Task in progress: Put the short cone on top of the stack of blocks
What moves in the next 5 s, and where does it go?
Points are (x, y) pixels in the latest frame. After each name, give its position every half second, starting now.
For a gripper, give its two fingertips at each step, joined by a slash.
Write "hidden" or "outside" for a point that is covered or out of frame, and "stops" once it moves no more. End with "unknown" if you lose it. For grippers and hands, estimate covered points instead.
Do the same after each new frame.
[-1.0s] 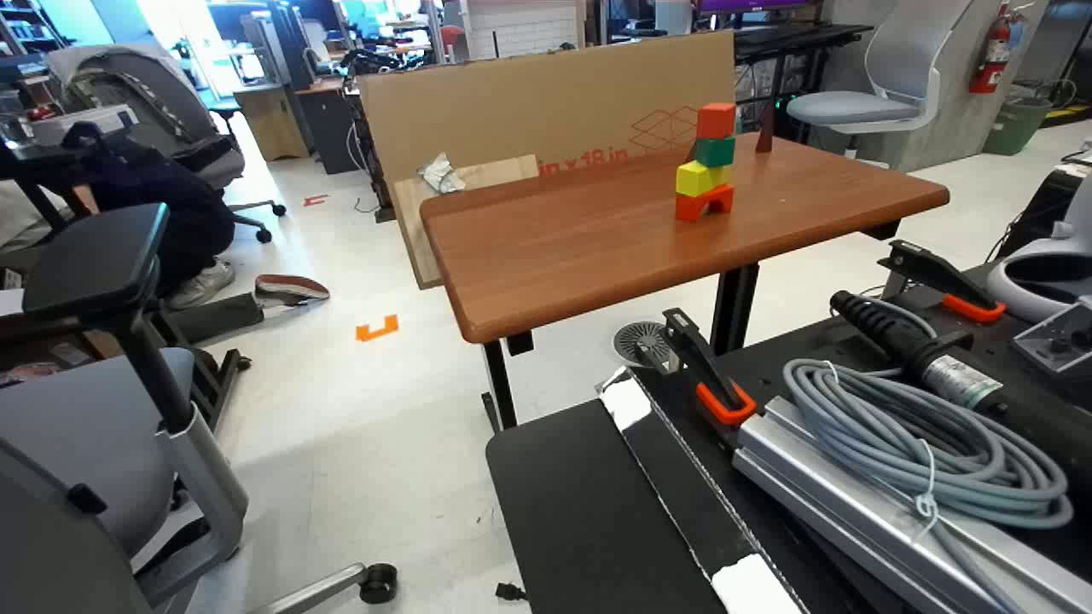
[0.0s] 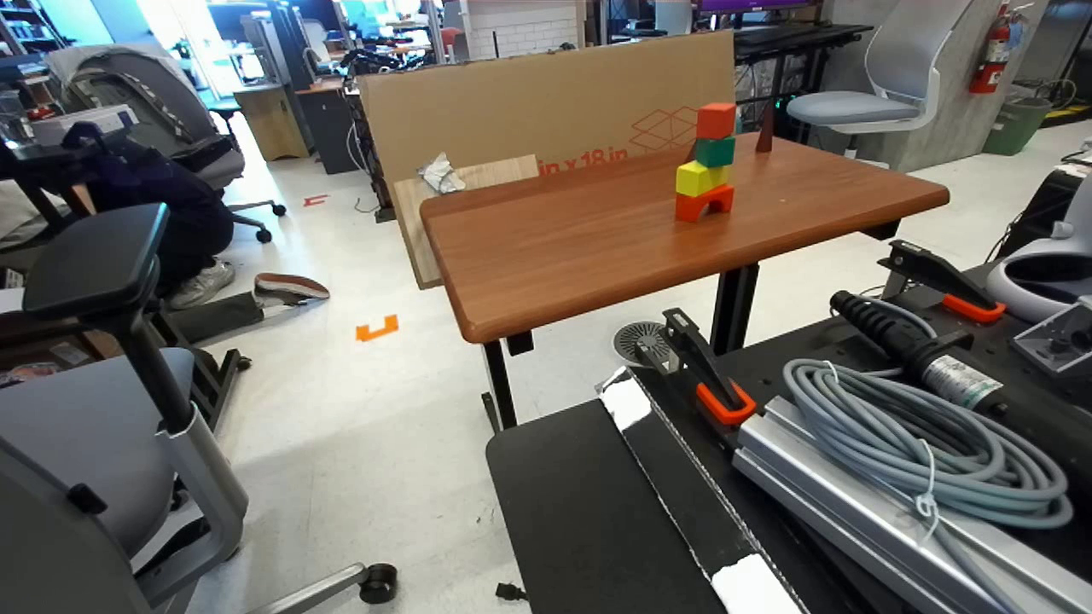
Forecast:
gripper: outside outside outside outside (725, 37)/(673, 48) (716, 79)/(668, 90) (721, 112)/(675, 124) (714, 131)/(670, 143) (709, 144)/(678, 152) (705, 146)/(691, 150) (709, 122)/(694, 125)

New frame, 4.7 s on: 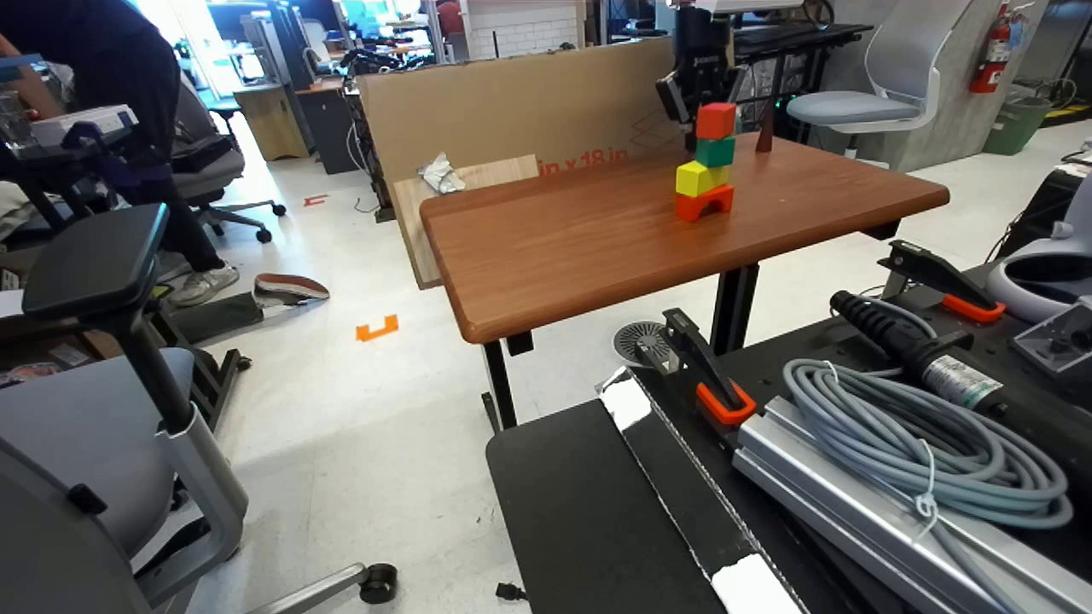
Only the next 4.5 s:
short brown cone: (698, 140) (704, 97) (708, 80) (713, 65) (717, 49) (718, 64) (718, 77) (718, 89) stops
gripper: (708, 142)/(694, 145) (714, 93)/(698, 96) (739, 45)/(720, 47) (740, 29)/(719, 31) (731, 51)/(709, 53) (733, 63)/(710, 65) (733, 79)/(709, 82) (733, 86)/(709, 89) (753, 74)/(693, 81) outside

